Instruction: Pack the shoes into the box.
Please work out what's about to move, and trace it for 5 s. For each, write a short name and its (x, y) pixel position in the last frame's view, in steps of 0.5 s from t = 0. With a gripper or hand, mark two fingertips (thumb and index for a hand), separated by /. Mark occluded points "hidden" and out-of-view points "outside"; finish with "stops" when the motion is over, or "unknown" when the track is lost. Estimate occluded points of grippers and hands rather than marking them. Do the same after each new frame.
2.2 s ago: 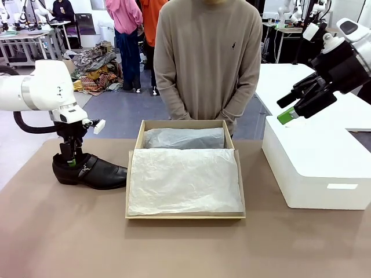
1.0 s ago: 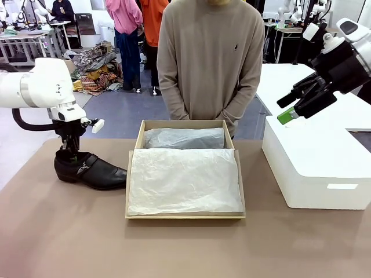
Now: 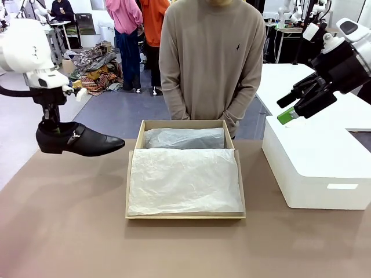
black leather shoe: (78, 140) (79, 125) (81, 122) (89, 116) (100, 110) (101, 111) (103, 112) (114, 110) (125, 107) (132, 108) (138, 110)
robot's left gripper: (58, 137)/(58, 136) (55, 123)/(54, 123) (58, 122)/(57, 122) (60, 122)/(60, 122) (81, 114)/(80, 114) (93, 115)/(92, 115) (89, 116)/(88, 116) (97, 114)/(96, 114) (118, 111)/(117, 111) (137, 116)/(136, 116) (136, 116)/(135, 116)

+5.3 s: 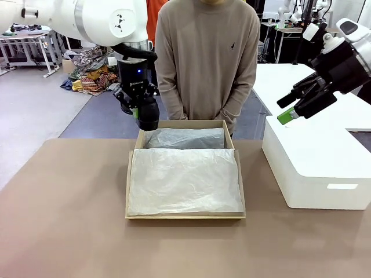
black leather shoe: (143, 111) (160, 108) (176, 110) (177, 112) (180, 118) (186, 126) (185, 130) (184, 134) (185, 137) (187, 139) (187, 146)
robot's left gripper: (139, 115)/(138, 116) (167, 113)/(166, 114) (188, 118)/(188, 119) (188, 118)/(187, 119) (196, 123)/(196, 124) (207, 131)/(207, 132) (207, 135)/(207, 136) (205, 138)/(205, 139) (207, 143)/(207, 144) (209, 144)/(209, 145) (211, 138)/(211, 143)

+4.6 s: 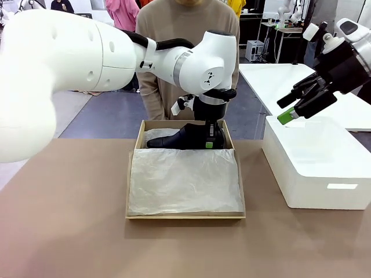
black leather shoe: (187, 140) (187, 148) (187, 149) (187, 149) (187, 149) (187, 149) (187, 149) (186, 147) (185, 143) (184, 142) (185, 148)
white tissue paper: (185, 180) (184, 173) stops
hand on the right: outside outside outside outside outside outside (184, 104)/(185, 112) (185, 118)/(188, 126) (187, 136)/(192, 142) (187, 142)/(191, 148) (190, 151)/(195, 156)
robot's left gripper: (209, 144)/(209, 145) (211, 134)/(211, 141) (210, 111)/(210, 125) (211, 111)/(210, 125) (211, 111)/(210, 125) (209, 105)/(201, 119) (185, 93)/(161, 101) (160, 96)/(129, 97) (163, 97)/(132, 98) (145, 100)/(116, 95) (103, 90)/(95, 83)

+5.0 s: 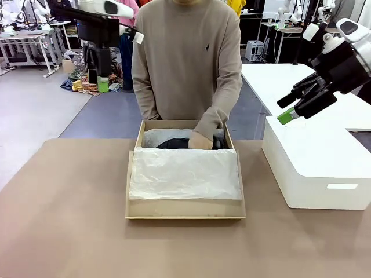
white tissue paper: (185, 173) (185, 173) (185, 173) (184, 149) (184, 135) (184, 140) stops
hand on the left: outside outside outside outside (173, 116)/(165, 121) (170, 126)/(161, 133) (166, 124)/(159, 129) (178, 100)/(174, 104) (190, 90)/(187, 96) (177, 124)/(173, 130) outside
hand on the right: (190, 151)/(195, 156) (187, 145)/(200, 151) (191, 185)/(201, 206) (190, 139)/(194, 145) (189, 121)/(190, 127) (188, 116)/(191, 130) (193, 112)/(197, 128) (213, 104)/(211, 119) (242, 119)/(245, 125) (235, 134)/(237, 137) outside
robot's left gripper: (103, 90)/(95, 83) (84, 87)/(94, 78) (88, 90)/(94, 82) (84, 90)/(94, 83) (82, 87)/(90, 82) (84, 85)/(85, 84) (84, 93)/(84, 93) (87, 120)/(87, 120) (87, 123)/(87, 123) (87, 123)/(87, 123) (98, 132)/(98, 132)

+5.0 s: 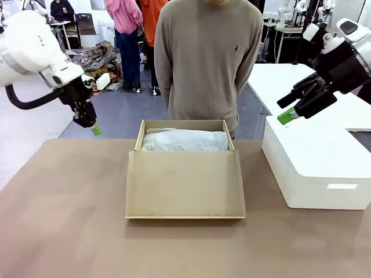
robot's left gripper: (98, 132)/(98, 132) (106, 149)/(106, 149) (106, 152)/(106, 152) (108, 155)/(108, 155) (113, 162)/(113, 162) (116, 169)/(116, 169) (121, 173)/(121, 173) (129, 177)/(129, 177) (134, 182)/(134, 182) (136, 185)/(136, 185) (134, 187)/(134, 187)

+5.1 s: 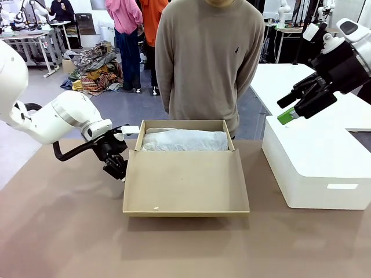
cardboard shoe box with hinged lid: (185, 170) (186, 165) (186, 158) (186, 152) (186, 147) stops
robot's left gripper: (134, 187)/(134, 187) (134, 183)/(134, 183) (134, 177)/(134, 177) (133, 166)/(133, 166) (134, 149)/(134, 149) (139, 136)/(139, 136) (136, 130)/(136, 130) (138, 130)/(138, 130) (138, 130)/(138, 130) (134, 126)/(134, 126) (124, 112)/(124, 111)
robot's right gripper: (280, 106)/(280, 121) (280, 106)/(280, 121) (280, 106)/(280, 121) (280, 106)/(280, 121) (280, 106)/(280, 121) (280, 106)/(280, 121) (280, 106)/(280, 121) (280, 106)/(280, 121) (280, 106)/(280, 121) (269, 106)/(268, 119) (239, 99)/(237, 103)

